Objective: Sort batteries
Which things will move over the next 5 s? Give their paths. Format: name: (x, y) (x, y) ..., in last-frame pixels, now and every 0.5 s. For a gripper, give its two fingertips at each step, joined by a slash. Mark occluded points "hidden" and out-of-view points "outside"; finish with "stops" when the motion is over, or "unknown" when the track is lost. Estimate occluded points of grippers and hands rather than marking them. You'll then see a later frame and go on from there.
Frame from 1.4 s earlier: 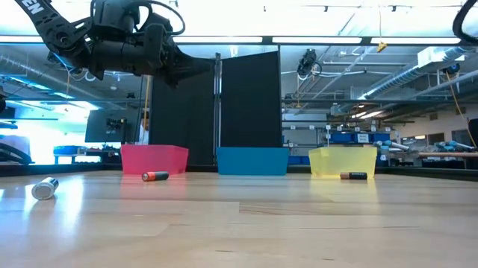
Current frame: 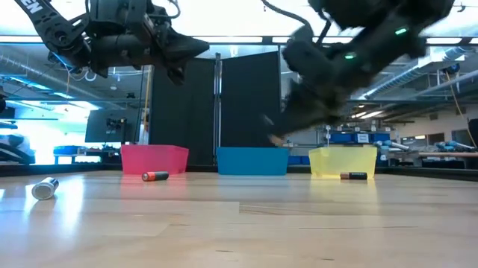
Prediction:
black and copper battery: (272, 130) (234, 77) (230, 62) (229, 58) (229, 57) (221, 44) (183, 84) hidden hidden hidden hidden
robot's left gripper: (209, 45)/(209, 45) (216, 44)/(213, 36) (224, 50)/(220, 38) (235, 48)/(233, 37) (243, 47)/(242, 43) (233, 31)/(233, 28) (193, 84)/(194, 84) (168, 141)/(170, 141) (166, 167)/(168, 167) (165, 154)/(170, 155) (160, 113)/(164, 112)
robot's right gripper: (279, 137)/(281, 139) (232, 77)/(232, 80) (229, 64)/(229, 66) (228, 59)/(229, 61) (229, 58)/(229, 60) (229, 66)/(233, 76) (248, 88)/(251, 94) (256, 97)/(256, 97) (256, 97)/(256, 98) stops

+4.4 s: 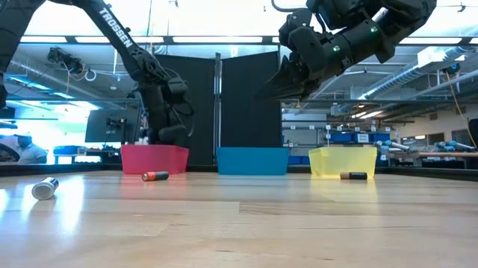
robot's left gripper: (166, 161)/(170, 162) (162, 115)/(167, 115) (140, 133)/(147, 131) (135, 146)/(143, 143) (132, 147)/(137, 144) (116, 142)/(115, 141) (92, 132)/(91, 132) (68, 122)/(38, 115) (67, 163)/(22, 161) (62, 192)/(15, 195) (39, 193)/(26, 193)
robot's right gripper: (256, 98)/(256, 98) (258, 101)/(258, 101) (258, 101)/(258, 102) (258, 102)/(258, 102) (258, 102)/(258, 102) (258, 102)/(259, 103) (259, 103)/(259, 104) (259, 104)/(259, 104) (262, 108)/(262, 108) stops

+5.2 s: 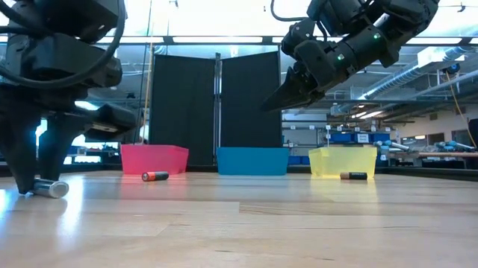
silver battery: (47, 188) (98, 179) (137, 142) (177, 106) (190, 84) (196, 74) (203, 70) (205, 69) hidden hidden hidden
robot's left gripper: (41, 192)/(29, 193) (86, 185)/(80, 185) (138, 159)/(136, 157) (172, 117)/(171, 115) (192, 93)/(191, 90) (195, 84)/(195, 81) (203, 82)/(202, 79) (204, 84)/(204, 81) (204, 93)/(203, 89) (201, 102)/(201, 98) (202, 102)/(202, 99)
robot's right gripper: (262, 109)/(262, 110) (260, 117)/(260, 118) (233, 137)/(233, 137) (201, 94)/(203, 103) (200, 54)/(203, 71) (200, 58)/(204, 74) (201, 55)/(203, 69) (202, 60)/(203, 65) (203, 60)/(205, 65) (258, 75)/(260, 77) (321, 127)/(325, 128)

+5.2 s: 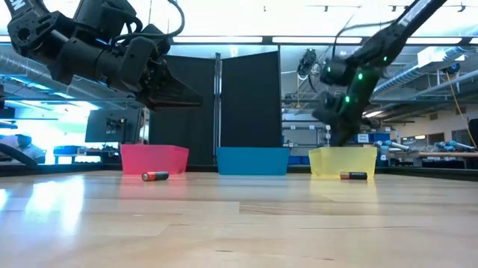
black and copper battery: (353, 176) (353, 176) (353, 176) (353, 176) (353, 176) (353, 176) (353, 176) (353, 176) (323, 145) (279, 113) (258, 109)
robot's left gripper: (202, 103)/(202, 100) (202, 103)/(202, 100) (202, 104)/(202, 101) (202, 105)/(202, 102) (202, 105)/(202, 102) (202, 104)/(202, 101) (202, 105)/(202, 102) (202, 105)/(201, 102) (202, 102)/(201, 96) (211, 95)/(210, 84) (237, 108)/(237, 91)
robot's right gripper: (331, 146)/(334, 146) (340, 168)/(343, 168) (333, 163)/(341, 164) (320, 116)/(320, 116) (336, 130)/(336, 131) (356, 158)/(357, 158) (360, 173)/(362, 171) (360, 181)/(361, 181) (333, 156)/(333, 157) (291, 116)/(290, 118) (264, 115)/(264, 116)

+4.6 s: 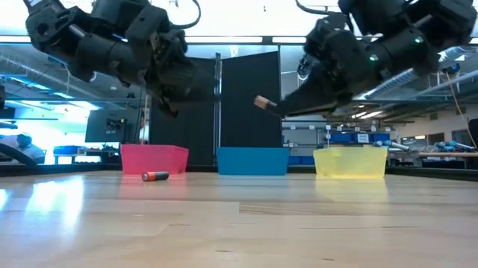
black and copper battery: (270, 107) (255, 109) (256, 109) (256, 109) (257, 96) (217, 106) (167, 123) hidden hidden hidden hidden
robot's left gripper: (217, 98)/(216, 84) (240, 108)/(239, 91) (254, 113)/(254, 95) (255, 108)/(255, 101) (257, 97)/(257, 93) (221, 87)/(222, 85) (165, 121)/(167, 121) (159, 143)/(161, 143) (164, 157)/(166, 157) (158, 163)/(163, 165) (160, 151)/(165, 154)
robot's right gripper: (280, 112)/(280, 114) (264, 114)/(264, 116) (263, 111)/(263, 113) (263, 112)/(264, 114) (262, 109)/(264, 116) (268, 119)/(270, 125) stops

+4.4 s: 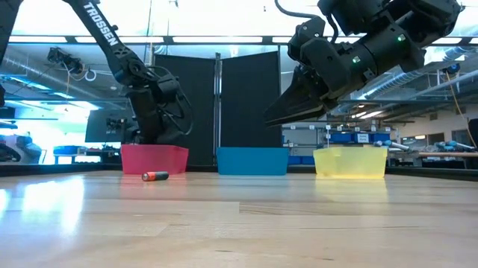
robot's left gripper: (160, 163)/(163, 164) (159, 157)/(165, 160) (160, 132)/(165, 133) (162, 127)/(164, 127) (143, 131)/(143, 131) (128, 150)/(129, 150) (132, 159)/(139, 154) (132, 166)/(143, 165) (139, 174)/(151, 173) (142, 178)/(152, 179) (147, 177)/(148, 177)
robot's right gripper: (265, 118)/(267, 123) (265, 119)/(267, 123) (266, 119)/(268, 124) (267, 122)/(269, 125) (282, 141)/(282, 141) stops

